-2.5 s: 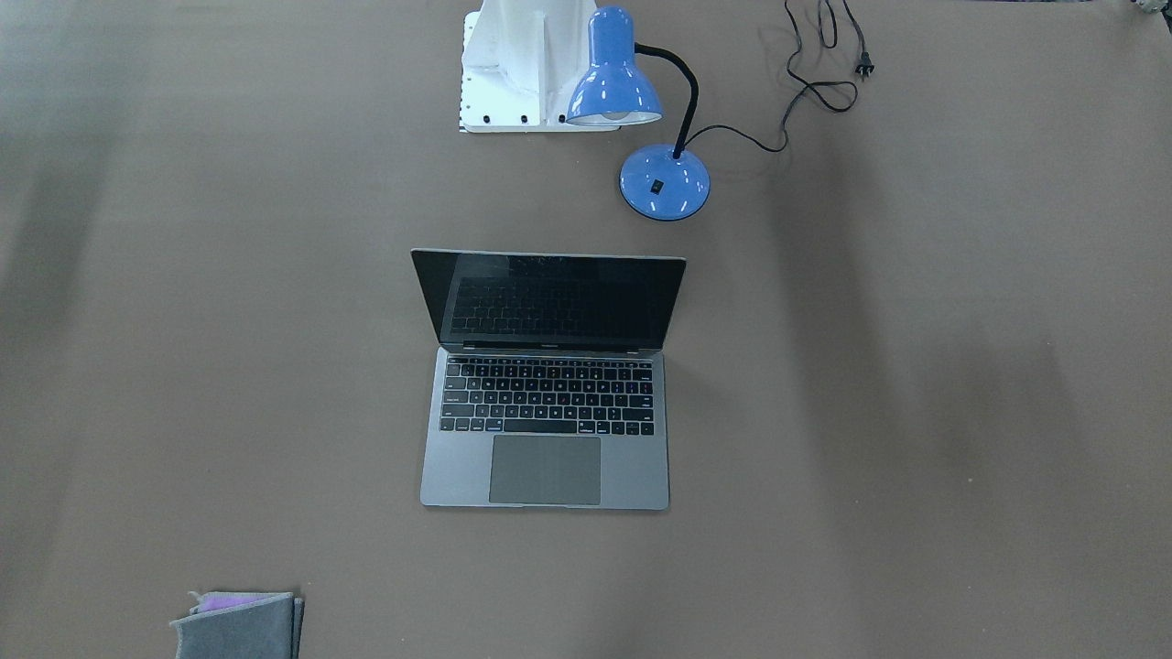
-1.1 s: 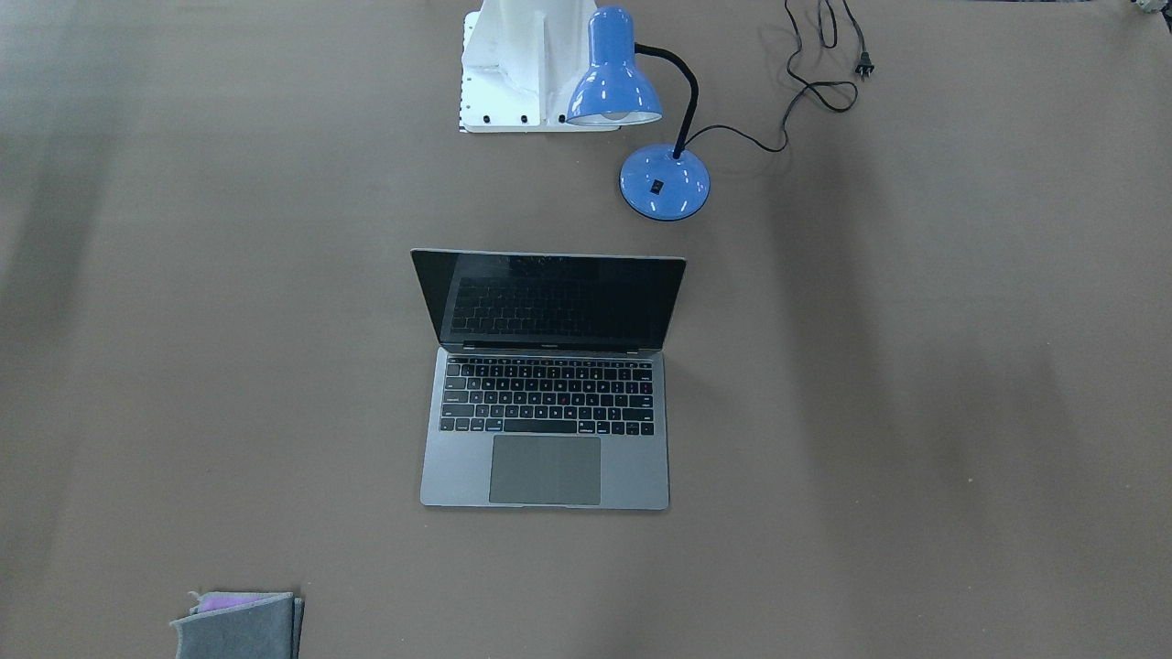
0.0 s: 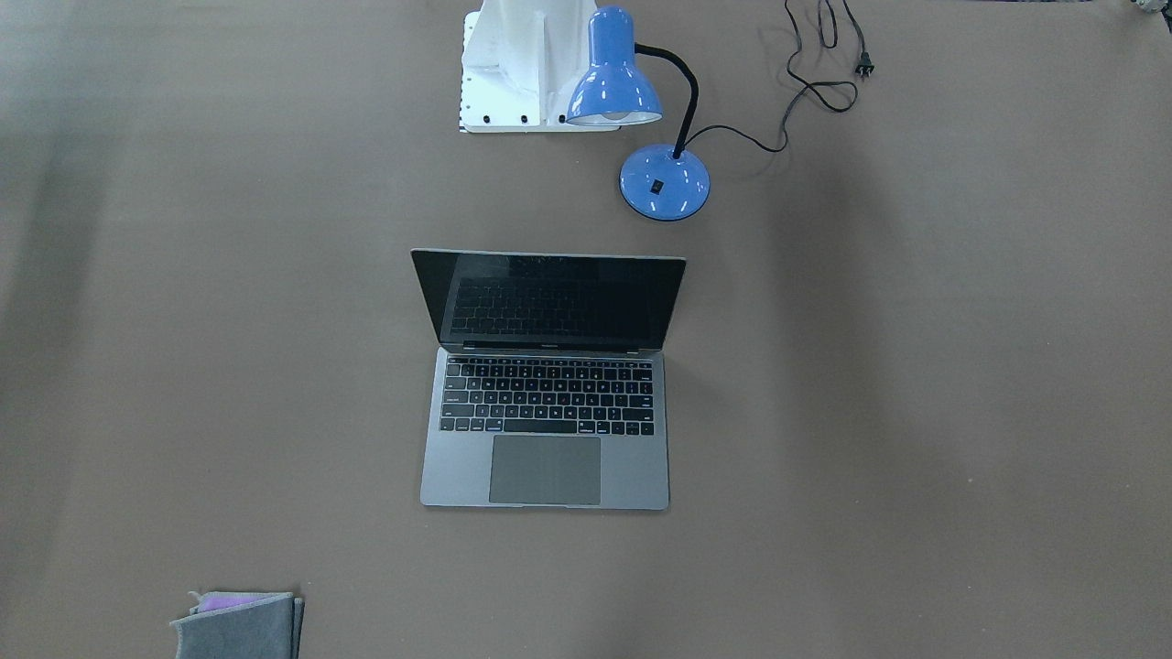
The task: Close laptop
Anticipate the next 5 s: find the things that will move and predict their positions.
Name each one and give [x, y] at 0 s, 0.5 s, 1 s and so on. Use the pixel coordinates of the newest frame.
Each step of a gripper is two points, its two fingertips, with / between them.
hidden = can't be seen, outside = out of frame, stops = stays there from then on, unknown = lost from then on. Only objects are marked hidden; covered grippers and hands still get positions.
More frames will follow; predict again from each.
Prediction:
robot's left gripper: outside outside outside [1112, 274]/[1092, 260] [927, 252]/[927, 252] [807, 236]/[807, 236] [706, 222]/[706, 222] [658, 223]/[658, 223] [648, 232]/[648, 232] [644, 233]/[644, 233] [641, 249]/[641, 249]
robot's right gripper: outside outside outside outside [45, 218]/[45, 218] [212, 190]/[212, 190] [360, 182]/[360, 182] [430, 192]/[430, 192] [443, 231]/[443, 231] [436, 260]/[436, 260] [435, 265]/[435, 265]

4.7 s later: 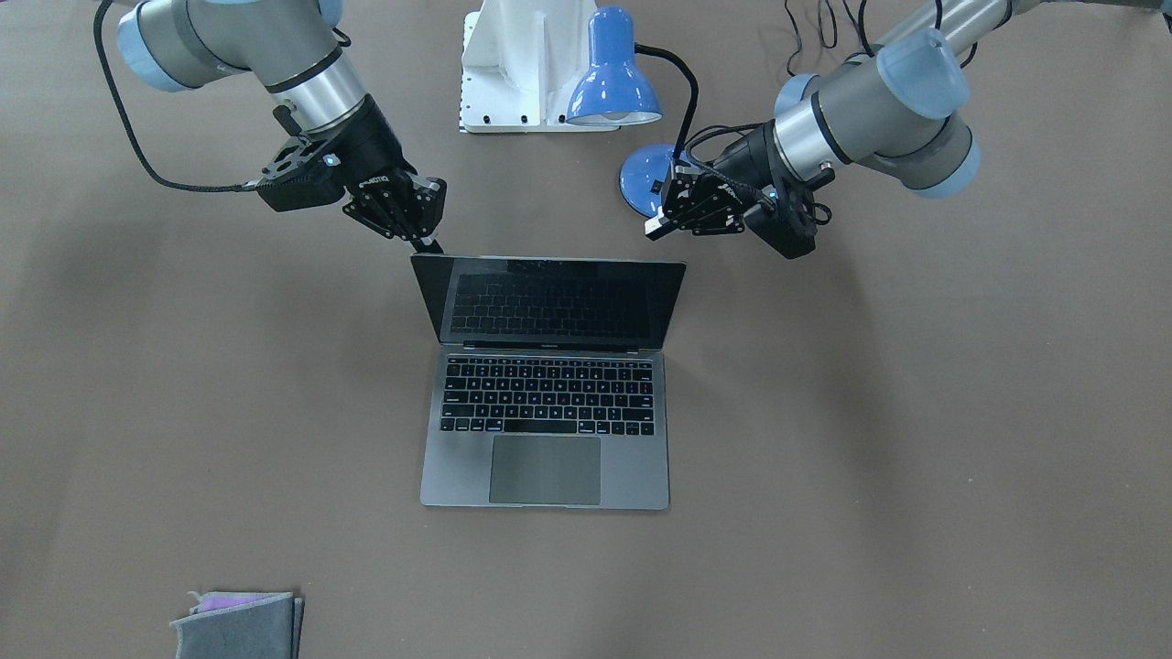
grey laptop: [548, 381] [548, 387] [547, 397] [546, 411] [546, 425] stops
robot's left gripper: [644, 236]/[644, 236] [639, 263]/[639, 263] [641, 300]/[641, 300] [655, 343]/[655, 343] [652, 414]/[652, 414] [644, 472]/[644, 472] [651, 481]/[651, 481] [634, 440]/[634, 440] [723, 362]/[720, 361] [942, 354]/[882, 336] [1146, 338]/[1064, 312]
robot's right gripper: [436, 261]/[436, 261] [433, 270]/[433, 270] [434, 290]/[434, 290] [429, 330]/[429, 330] [425, 381]/[425, 381] [424, 422]/[424, 422] [419, 432]/[419, 432] [401, 437]/[401, 437] [275, 423]/[267, 422] [152, 362]/[69, 355] outside

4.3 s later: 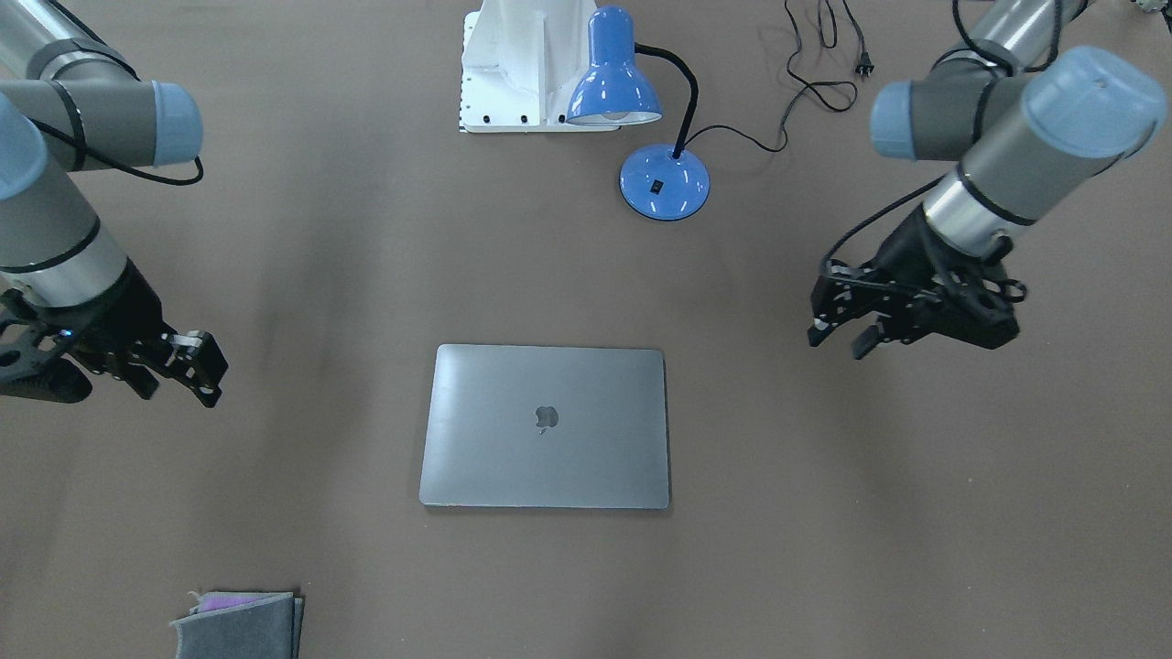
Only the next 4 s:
robot's left gripper: [852, 355]/[816, 345] [1071, 349]/[993, 324] outside/[1153, 288] outside outside outside outside stops
robot's right gripper: [210, 401]/[157, 395] [34, 309]/outside outside outside stops

